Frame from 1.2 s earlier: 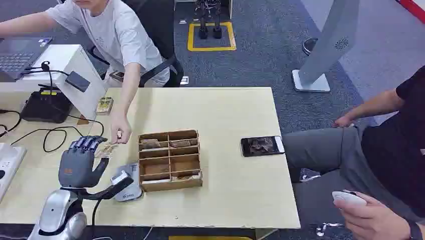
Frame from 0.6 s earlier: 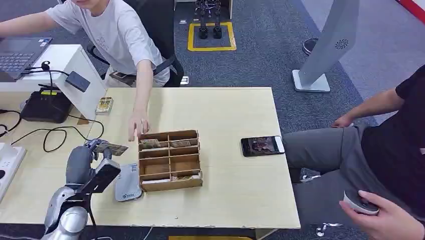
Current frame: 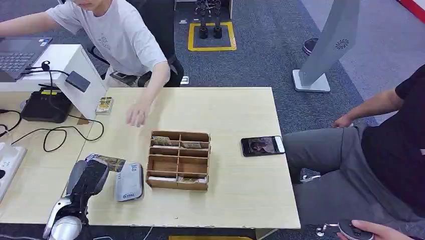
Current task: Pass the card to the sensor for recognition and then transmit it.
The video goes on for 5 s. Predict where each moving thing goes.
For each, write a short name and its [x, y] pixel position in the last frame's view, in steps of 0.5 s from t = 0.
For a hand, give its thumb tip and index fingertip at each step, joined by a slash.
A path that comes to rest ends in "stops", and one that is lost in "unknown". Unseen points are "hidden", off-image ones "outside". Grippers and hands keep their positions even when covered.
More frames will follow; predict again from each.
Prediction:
brown printed card: [109, 162] [112, 172] [118, 176] [117, 175] [122, 169] [105, 132] [88, 99] [89, 93] [95, 100] [102, 108] [101, 110]
yellow printed card: [104, 105] [105, 98] [135, 136] [157, 173] [161, 178] stops
white VR controller: [357, 233] [354, 219] [348, 216] [344, 216] [358, 206] [347, 182] [320, 168] [320, 167] [354, 164] [395, 159] [373, 167]
brownish smartphone: [124, 78] [123, 77] [123, 78] [124, 79] [124, 79] [125, 79] [126, 80] [126, 81] [108, 65] [86, 46] [74, 34]
five-fingered robot hand: [102, 162]/[95, 156] [105, 171]/[98, 165] [112, 175]/[105, 168] [113, 174]/[107, 167] [118, 169]/[111, 163] [101, 135]/[89, 131] [84, 101]/[73, 95] [85, 95]/[73, 89] [117, 130]/[107, 108] [155, 174]/[149, 132] [173, 192]/[179, 152]
white-shirted person's right hand (as seen in image): [127, 122]/[132, 125] [105, 89]/[104, 92] [130, 128]/[133, 130] [146, 168]/[152, 173] [139, 140]/[144, 147] [136, 103]/[133, 108] [105, 90]/[103, 96] [101, 89]/[98, 95] [102, 96]/[100, 102] [102, 104]/[102, 110] [100, 99]/[101, 107]
white-shirted person's left hand (as seen in image): outside outside outside outside outside [2, 24]/[0, 15] [97, 69]/[98, 71] [121, 81]/[124, 85] [104, 63]/[106, 68] [83, 40]/[82, 46] [83, 31]/[72, 36]
operator's right hand (as seen in image), with watch: [353, 222]/[338, 234] [350, 208]/[335, 219] [343, 206]/[330, 217] [339, 206]/[327, 218] [358, 195]/[337, 203] [344, 168]/[326, 177] [323, 157]/[301, 162] [323, 156]/[300, 161] [357, 154]/[335, 156] [399, 152]/[377, 151] [377, 161]/[354, 159]

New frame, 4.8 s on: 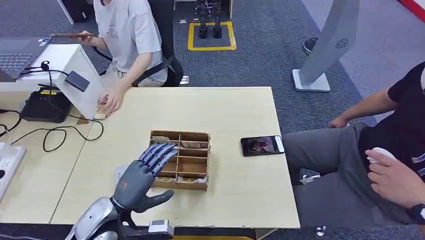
yellow printed card: [162, 179] [162, 179] [162, 179] [162, 179] [161, 179] [160, 180] [143, 162] [127, 102] [127, 87] [130, 89] hidden
white VR controller: [384, 160] [355, 177] [350, 178] [345, 182] [349, 182] [353, 182] [360, 151] [314, 152] [298, 160] [315, 175] [363, 209]
brownish smartphone: [72, 35] [77, 31] [83, 36] [83, 36] [87, 38] [91, 39] [93, 40] [87, 40] [99, 56] [90, 48] [84, 39]
five-fingered robot hand: [173, 192]/[177, 151] [174, 192]/[183, 154] [169, 194]/[179, 158] [163, 192]/[172, 156] [162, 188]/[170, 166] [162, 184]/[168, 176] [144, 155]/[149, 150] [124, 92]/[127, 85] [123, 78]/[125, 72] [126, 84]/[125, 70] [129, 95]/[119, 54]
white-shirted person's right hand (as seen in image): [99, 101]/[102, 110] [102, 95]/[99, 103] [104, 97]/[102, 102] [105, 98]/[104, 103] [106, 98]/[104, 104] [106, 99]/[105, 104] [106, 99]/[105, 104] [125, 90]/[125, 95] [133, 84]/[133, 89] [137, 90]/[137, 96] [141, 93]/[143, 101]
white-shirted person's left hand (as seen in image): [82, 32]/[71, 38] [85, 29]/[74, 34] [87, 32]/[84, 38] [86, 31]/[82, 36] [86, 31]/[83, 38] [86, 32]/[84, 39] [87, 32]/[84, 40] [86, 35]/[81, 42] [89, 49]/[88, 56] [84, 38]/[82, 46] [84, 31]/[82, 38]
operator's right hand (as seen in image), with watch: [388, 154]/[366, 152] [359, 171]/[337, 170] [355, 173]/[333, 172] [351, 176]/[329, 177] [355, 176]/[333, 177] [359, 176]/[337, 178] [366, 146]/[340, 148] [322, 145]/[297, 150] [305, 151]/[280, 158] [318, 165]/[295, 175] [353, 194]/[344, 211]

